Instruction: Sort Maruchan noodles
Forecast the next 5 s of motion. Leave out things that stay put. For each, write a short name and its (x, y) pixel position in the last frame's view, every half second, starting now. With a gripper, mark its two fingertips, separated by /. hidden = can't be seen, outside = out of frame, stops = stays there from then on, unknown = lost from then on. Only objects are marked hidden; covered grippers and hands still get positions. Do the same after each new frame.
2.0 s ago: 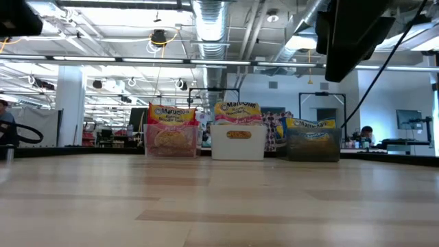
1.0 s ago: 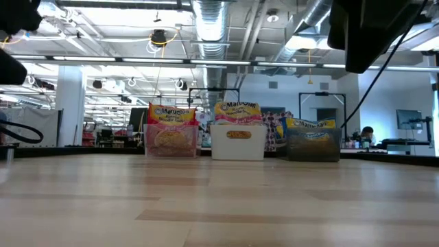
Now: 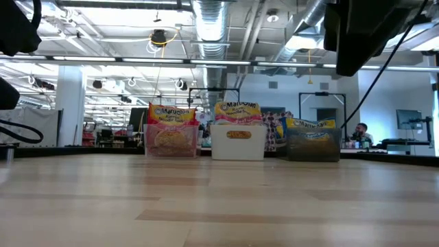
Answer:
blue soy sauce Maruchan ramen packet: hidden (1, 136) (86, 143) (152, 137) (159, 138) (167, 136) (175, 134) (188, 126) (200, 118) (210, 117) (227, 124)
robot's left gripper: outside outside (103, 111)/(103, 111) (156, 108)/(156, 108) (165, 109)/(165, 109) (168, 111)/(168, 111) (176, 106)/(176, 106) (188, 97)/(188, 97) (203, 87)/(203, 87) (207, 85)/(207, 85) (207, 53)/(207, 53)
robot's right gripper: (358, 37)/(345, 75) (310, 76)/(314, 96) (298, 108)/(299, 114) (288, 104)/(282, 112) (232, 92)/(232, 101) (210, 89)/(211, 100) (200, 80)/(201, 93) (206, 87)/(207, 100) (208, 85)/(211, 102) (213, 96)/(213, 97) (227, 106)/(228, 106)

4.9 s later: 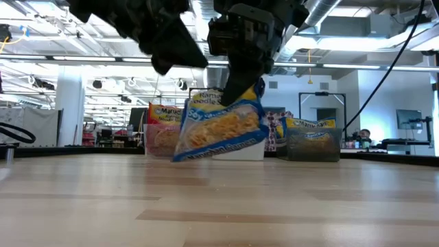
blue soy sauce Maruchan ramen packet: (221, 123) (251, 126) (280, 104) (305, 88) (312, 98) (314, 111) (314, 116) (314, 121) (313, 124) (312, 126) (311, 129)
robot's left gripper: (207, 66)/(207, 66) (200, 28)/(200, 28) (201, 23)/(201, 23) (201, 24)/(201, 24) (200, 27)/(200, 27) (200, 31)/(200, 31) (199, 33)/(199, 33) stops
robot's right gripper: (224, 103)/(224, 103) (252, 108)/(252, 108) (278, 84)/(278, 84) (309, 78)/(309, 78) (313, 85)/(313, 85) (311, 101)/(311, 101) (313, 113)/(311, 112) (312, 106)/(309, 103) (329, 95)/(327, 94) (331, 113)/(331, 113) (326, 128)/(328, 127)

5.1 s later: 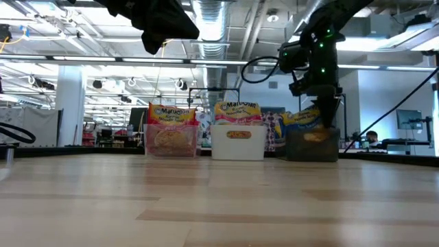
robot's left gripper: (199, 34)/(199, 34) (199, 34)/(199, 34) (198, 35)/(198, 35) (196, 39)/(196, 39) (169, 34)/(169, 34) (130, 33)/(130, 33) (107, 51)/(107, 51) (103, 54)/(103, 54) (104, 57)/(104, 57) stops
robot's right gripper: (329, 129)/(330, 128) (328, 109)/(331, 109) (322, 124)/(324, 123) (332, 120)/(335, 119) (316, 76)/(318, 79) (317, 39)/(315, 45) (327, 46)/(323, 55) (334, 55)/(329, 64) (349, 49)/(343, 57) (354, 47)/(348, 55) (348, 61)/(343, 68)

